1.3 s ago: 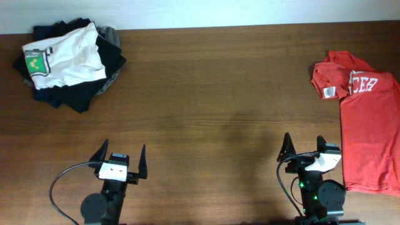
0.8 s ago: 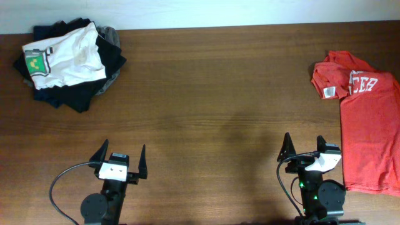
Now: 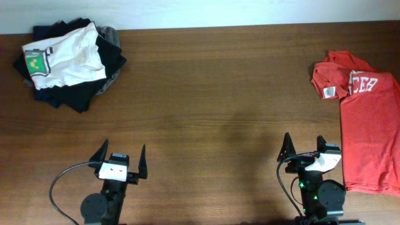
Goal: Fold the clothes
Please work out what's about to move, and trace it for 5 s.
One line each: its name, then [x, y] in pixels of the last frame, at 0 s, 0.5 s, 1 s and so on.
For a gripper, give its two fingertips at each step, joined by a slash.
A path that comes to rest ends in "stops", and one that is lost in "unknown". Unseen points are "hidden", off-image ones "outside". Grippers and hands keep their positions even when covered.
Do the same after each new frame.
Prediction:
red T-shirt with white print: [366, 122] [366, 122] [366, 122] [366, 122] [366, 122] [366, 122] [366, 122] [366, 122] [350, 114] [294, 110] [214, 117]
robot's right gripper: [288, 134]/[319, 137] [262, 146]/[275, 140] [277, 132]/[296, 120] [305, 48]/[342, 56] [301, 57]/[333, 57] [316, 61]/[341, 65] [307, 69]/[320, 72] [316, 74]/[316, 74] [354, 21]/[354, 21] [196, 34]/[196, 34] [165, 69]/[198, 56]

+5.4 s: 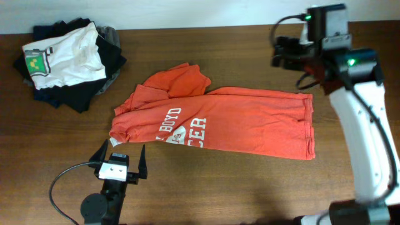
red T-shirt with white print: [214, 117] [214, 117] [214, 117] [214, 117] [214, 117] [214, 117] [212, 116] [207, 114] [205, 118] [203, 123] [203, 123]
robot's left gripper: [108, 140]/[142, 145] [108, 140]/[142, 145] [127, 130]/[160, 148] [151, 63]/[178, 80] [177, 55]/[201, 68] [180, 77]/[186, 79] [170, 51]/[170, 51] [148, 67]/[148, 67] [121, 78]/[154, 82] [135, 110]/[165, 113] [137, 113]/[167, 115]
robot's right gripper: [281, 51]/[317, 56] [305, 67]/[336, 78] [315, 57]/[349, 70] [312, 57]/[345, 69] [309, 59]/[342, 72] [307, 61]/[339, 73] [303, 69]/[334, 81] [295, 84]/[325, 96] [256, 93]/[284, 97] [246, 92]/[268, 93] [251, 95]/[267, 95]

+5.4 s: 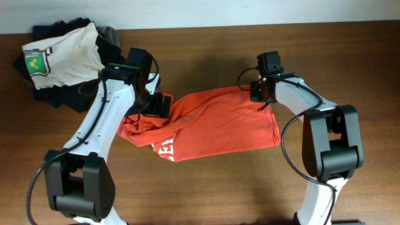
red T-shirt with white print: [203, 123] [206, 121] [223, 114] [253, 114] [253, 118] stops
robot's left gripper: [137, 112]/[167, 114] [138, 111]/[167, 113] [137, 112]/[167, 114] [149, 126]/[177, 127] [194, 131]/[222, 130] [198, 146]/[219, 126] [191, 139]/[209, 117] [199, 139]/[212, 121] [203, 137]/[213, 124] [207, 139]/[217, 127] [207, 137]/[215, 127]
robot's right gripper: [259, 94]/[266, 94] [268, 90]/[268, 90] [329, 84]/[329, 84] [365, 97]/[365, 97] [360, 99]/[361, 99] [359, 98]/[359, 98] stops

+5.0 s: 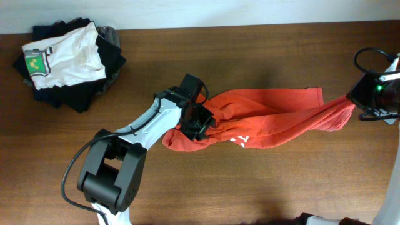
red T-shirt with white print: [253, 118] [253, 118] [253, 118] [253, 118] [253, 118] [249, 119] [221, 157] [231, 143] [244, 95] [254, 33] [239, 74]
robot's left gripper: [208, 136]/[215, 127] [211, 128]/[218, 119] [201, 129]/[208, 120] [204, 128]/[211, 120] [210, 126]/[210, 126] [177, 101]/[177, 101] [101, 158]/[101, 158] [154, 105]/[154, 105] [146, 28]/[146, 28] outside [144, 77]/[144, 77]
robot's right gripper: [357, 97]/[357, 97] [357, 97]/[357, 97] [357, 97]/[357, 97] [357, 97]/[357, 97] [356, 98]/[357, 98] [364, 111]/[365, 111] [347, 121]/[347, 121] [338, 92]/[338, 92] [354, 18]/[354, 18] [399, 23]/outside [352, 75]/[353, 76]

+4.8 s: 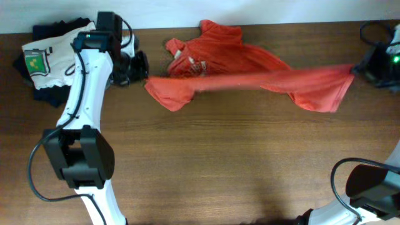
red T-shirt with white print: [241, 70] [234, 81] [233, 127] [233, 127] [233, 127] [233, 127] [233, 127] [229, 126] [229, 126] [225, 124] [213, 120]
robot's left gripper: [147, 78]/[147, 78] [130, 99]/[130, 99] [113, 148]/[147, 141] [154, 119]/[167, 119] [168, 103]/[169, 103] [158, 96]/[158, 96] [161, 100]/[161, 100] [119, 113]/[119, 113] [151, 80]/[151, 80] [184, 101]/[184, 101] [156, 98]/[156, 98]
robot's right gripper: [350, 74]/[350, 74] [362, 94]/[363, 94] [335, 109]/[368, 127] [341, 110]/[353, 116] [311, 114]/[311, 114] [305, 121]/[305, 121] [305, 121]/[305, 121] [304, 121]/[306, 121] [297, 122]/[300, 124] [293, 130]/[293, 130] [289, 129]/[290, 130]

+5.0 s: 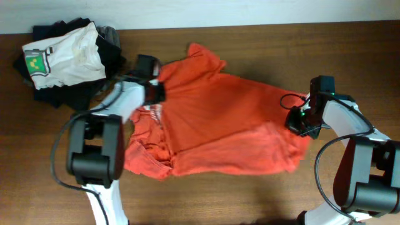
red T-shirt with white print: [213, 120] [192, 116] [189, 117] [192, 116] [199, 113] [201, 112] [202, 112] [215, 110] stops
robot's left gripper: [156, 98]/[156, 98] [122, 105]/[122, 105] [133, 107]/[161, 97] [132, 114]/[160, 105] [137, 118]/[164, 109] [149, 117]/[177, 110] [150, 117]/[178, 111] [157, 115]/[185, 109] [167, 119]/[195, 115] [163, 124]/[192, 119] [163, 122]/[192, 118]
robot's right gripper: [289, 129]/[290, 130] [287, 117]/[287, 117] [257, 105]/[257, 105] [260, 105]/[260, 105] [302, 86]/[302, 86] [278, 78]/[278, 78] [274, 94]/[274, 94] [301, 84]/[301, 84] [279, 70]/[306, 76] [271, 90]/[289, 94] [275, 97]/[283, 98]

